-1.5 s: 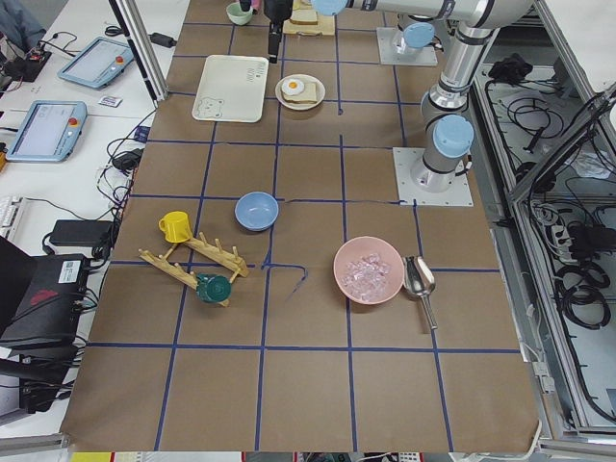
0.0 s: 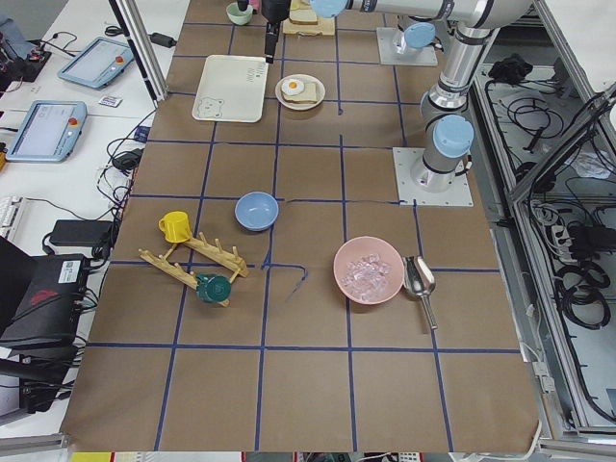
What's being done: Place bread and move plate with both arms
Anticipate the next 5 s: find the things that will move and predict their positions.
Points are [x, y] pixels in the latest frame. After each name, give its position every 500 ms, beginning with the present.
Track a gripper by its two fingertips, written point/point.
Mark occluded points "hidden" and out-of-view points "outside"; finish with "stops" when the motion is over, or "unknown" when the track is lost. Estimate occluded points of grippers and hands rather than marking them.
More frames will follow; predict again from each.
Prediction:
robot's right gripper: outside outside outside outside outside outside [288, 6]/outside [289, 16]/[296, 5] [288, 22]/[294, 12] [290, 23]/[295, 14] [293, 20]/[294, 19]

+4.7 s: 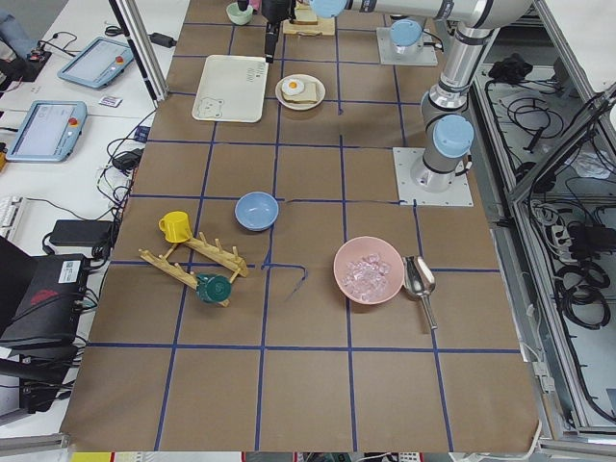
plain bread slice: [304, 16] [305, 14] [306, 11] [306, 8] [303, 3] [300, 17] [297, 34] [299, 53] [301, 71] [299, 78] [297, 84]
robot's right gripper: [291, 22]/[295, 16] [293, 20]/[294, 19] [295, 14]/[295, 13] [294, 3]/[295, 3] outside [283, 3]/[284, 3] [283, 28]/[283, 28] [289, 52]/[289, 52] [289, 64]/[289, 64] [289, 69]/[290, 69] [282, 75]/[287, 70]

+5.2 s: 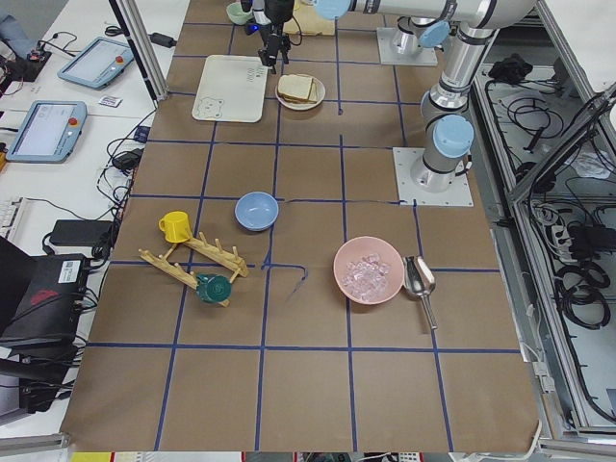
plain bread slice: [295, 88] [295, 88] [295, 88] [295, 88] [295, 88] [295, 88] [295, 88] [295, 88] [295, 88] [288, 83] [278, 76]
round cream plate: [300, 91] [300, 91] [300, 91] [300, 91] [300, 91] [300, 91] [300, 91] [300, 91] [300, 91] [293, 86] [282, 79]
robot's left gripper: [272, 64]/[276, 44] [272, 64]/[276, 44] [274, 66]/[276, 46] [284, 73]/[284, 53] [288, 97]/[286, 78] [292, 109]/[289, 91] [299, 115]/[295, 97] [301, 116]/[298, 100] [301, 112]/[300, 106] [303, 110]/[302, 109] [292, 99]/[292, 98]
robot's right gripper: [277, 74]/[287, 65] [262, 37]/[273, 27] [274, 10]/outside [289, 3]/outside outside stops

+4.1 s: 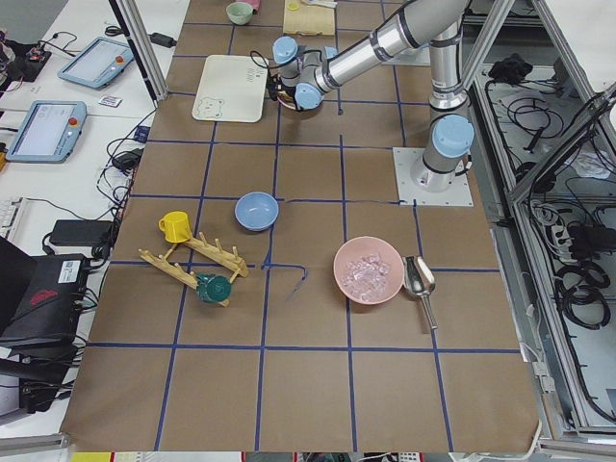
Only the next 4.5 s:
plain bread slice: [295, 88] [285, 81] [275, 74] [261, 72] [243, 76] [225, 79] stops
round cream plate: [300, 91] [290, 84] [279, 77] [265, 75] [247, 78] [229, 81] stops
robot's left gripper: [302, 111]/[302, 109] [300, 106]/[300, 105] [288, 97]/[288, 96] [262, 86]/[262, 84] [241, 90]/[241, 89] [234, 96]/[233, 94] [233, 95]/[231, 86] [242, 82]/[246, 63] [282, 67]/[288, 50] [296, 68]/[302, 50]

